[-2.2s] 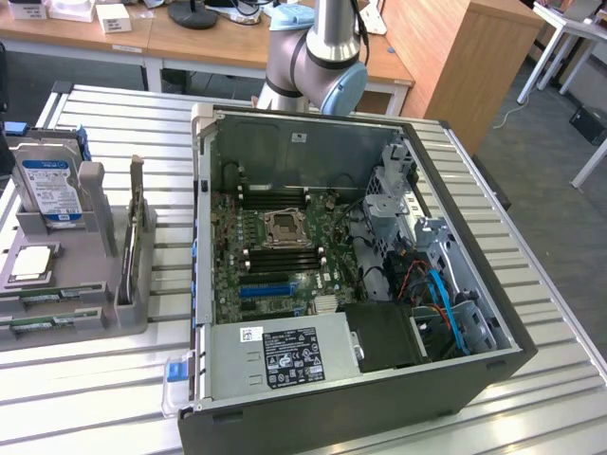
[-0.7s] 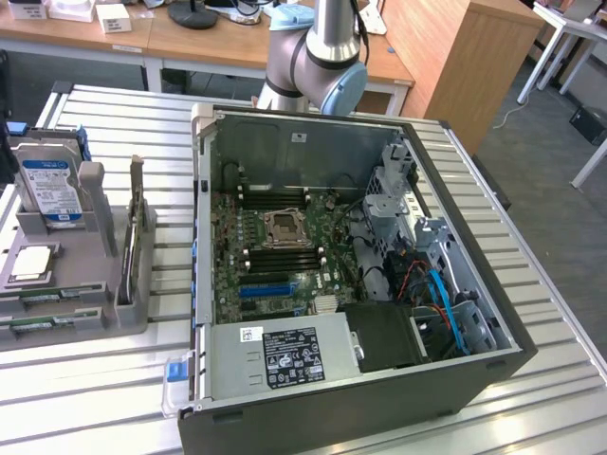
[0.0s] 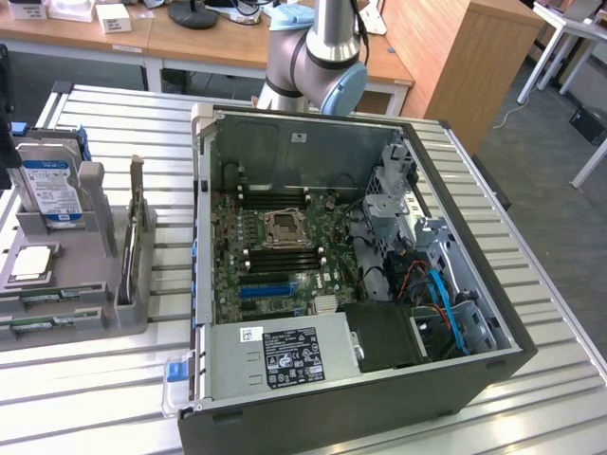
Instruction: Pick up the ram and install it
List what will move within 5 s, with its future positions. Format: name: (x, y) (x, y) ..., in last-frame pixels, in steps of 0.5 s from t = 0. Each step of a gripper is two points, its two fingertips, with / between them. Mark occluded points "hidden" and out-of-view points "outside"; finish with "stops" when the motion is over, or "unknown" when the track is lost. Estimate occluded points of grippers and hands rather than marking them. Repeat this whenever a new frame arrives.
black two-finger gripper: (4, 188)/(13, 167) (6, 191)/(14, 170) (8, 197)/(17, 175) (10, 202)/(19, 180) (11, 208)/(22, 186) (13, 212)/(24, 190) (15, 216)/(25, 194) (17, 220)/(27, 198) (18, 225)/(29, 203) (20, 229)/(31, 207) (21, 232)/(32, 211)

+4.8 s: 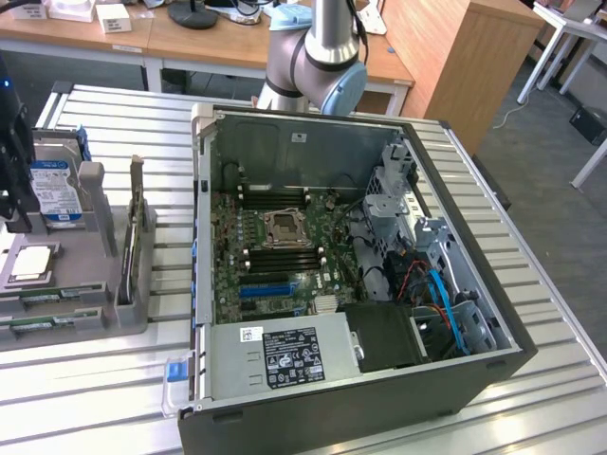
black two-finger gripper: (21, 231)/(31, 209) (22, 234)/(33, 212) (24, 237)/(34, 215) (25, 239)/(34, 217) (25, 240)/(35, 219) (26, 242)/(35, 220) (26, 242)/(35, 220) (25, 243)/(35, 221) (24, 246)/(34, 223) (23, 248)/(33, 226) (20, 255)/(31, 232)

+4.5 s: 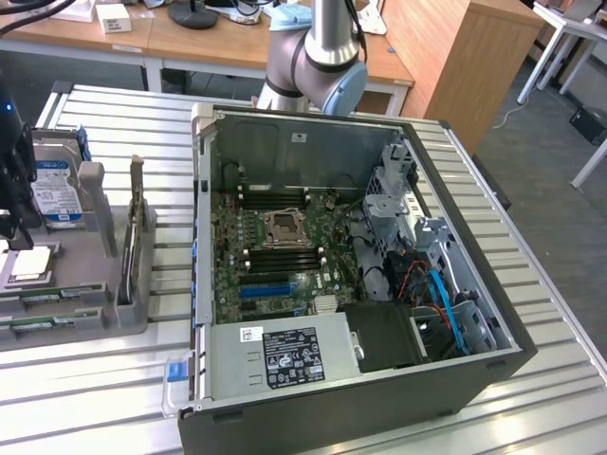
black two-finger gripper: (23, 248)/(33, 226) (20, 255)/(31, 232) (18, 261)/(28, 238) (16, 268)/(26, 244) (13, 274)/(24, 250) (12, 278)/(23, 253) (12, 279)/(23, 254) (13, 281)/(24, 255) (15, 284)/(26, 259) (17, 287)/(27, 262) (19, 290)/(28, 265)

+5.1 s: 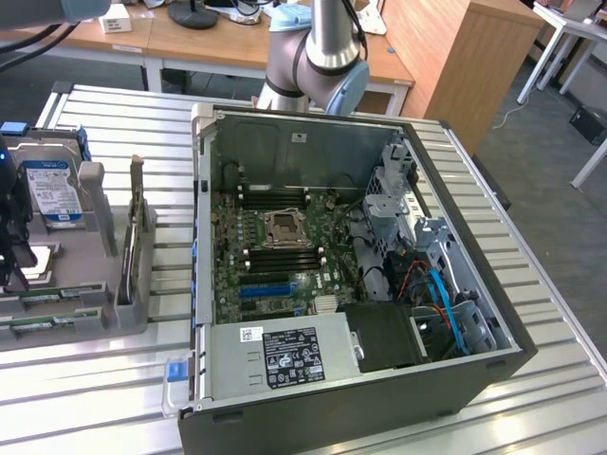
black two-finger gripper: (19, 291)/(28, 265) (20, 293)/(30, 268) (20, 296)/(30, 270) (19, 298)/(30, 272) (19, 301)/(29, 274) (18, 303)/(29, 277) (19, 305)/(29, 279) (20, 307)/(30, 282) (21, 310)/(31, 285) (23, 313)/(32, 287) (25, 315)/(34, 290)

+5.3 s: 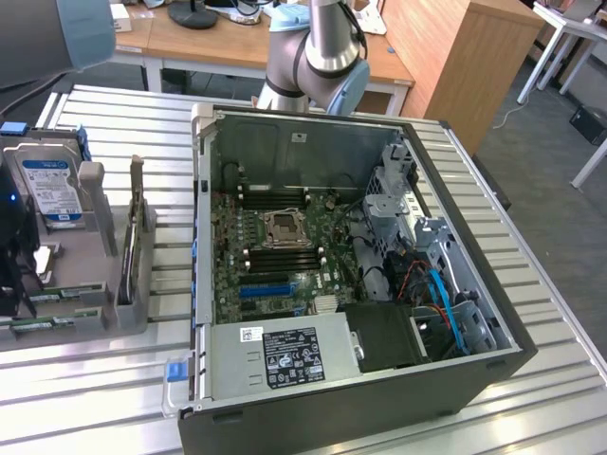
black two-finger gripper: (26, 317)/(35, 291) (27, 319)/(37, 293) (29, 321)/(38, 295) (30, 323)/(38, 298) (31, 325)/(40, 300) (32, 327)/(40, 302) (32, 329)/(40, 304) (32, 331)/(40, 306) (34, 331)/(43, 306) (38, 332)/(47, 306) (45, 331)/(52, 305)

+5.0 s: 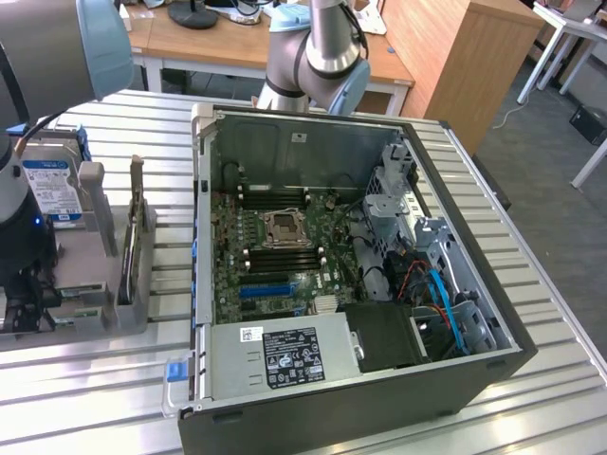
black two-finger gripper: (45, 331)/(52, 305) (49, 330)/(57, 305) (55, 330)/(62, 305) (58, 329)/(65, 304) (59, 329)/(66, 304) (59, 329)/(66, 305) (60, 327)/(66, 307) stops

